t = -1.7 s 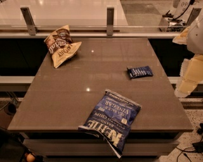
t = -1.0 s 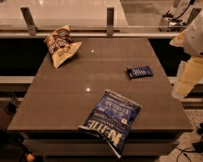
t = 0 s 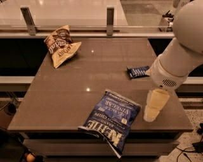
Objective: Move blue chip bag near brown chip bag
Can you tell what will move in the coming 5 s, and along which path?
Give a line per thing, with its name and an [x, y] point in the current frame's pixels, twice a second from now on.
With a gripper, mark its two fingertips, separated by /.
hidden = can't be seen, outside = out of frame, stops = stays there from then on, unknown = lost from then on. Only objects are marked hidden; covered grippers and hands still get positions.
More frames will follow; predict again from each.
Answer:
blue chip bag: [111, 120] [111, 120] [111, 120] [111, 120] [109, 119] [106, 118] [105, 116] [104, 114] [105, 113] [108, 109] [120, 98]
robot gripper: [148, 120]/[146, 73] [141, 132]/[139, 83] [131, 140]/[128, 87] [120, 144]/[115, 89] [111, 139]/[108, 92] [106, 132]/[106, 94] [104, 128]/[105, 102] [105, 123]/[105, 111] [105, 120]/[105, 114] [108, 116]/[109, 110] [119, 103]/[119, 98]

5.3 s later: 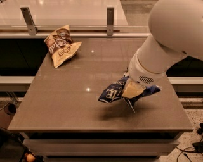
blue chip bag: [128, 90] [129, 71] [126, 53] [119, 41] [113, 37] [108, 34] [108, 34] [106, 36] [106, 40] [106, 42] [104, 41]
robot gripper: [127, 95]/[127, 89] [127, 75]/[127, 70] [124, 58]/[124, 52] [117, 45]/[117, 39] [111, 41]/[112, 34] [107, 39]/[108, 30] [106, 38]/[107, 29] [105, 40]/[105, 32] [104, 44]/[105, 36] [104, 46]/[105, 38] [102, 45]/[103, 37]

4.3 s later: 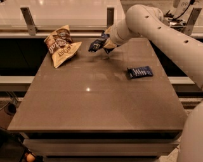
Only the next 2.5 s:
blue chip bag: [106, 43] [105, 42] [103, 41] [101, 41] [100, 46] [99, 50]
robot gripper: [105, 46]/[105, 38] [103, 45]/[104, 37] [101, 45]/[102, 37] [99, 45]/[100, 37] [99, 50]/[99, 32] [100, 54]/[99, 27]

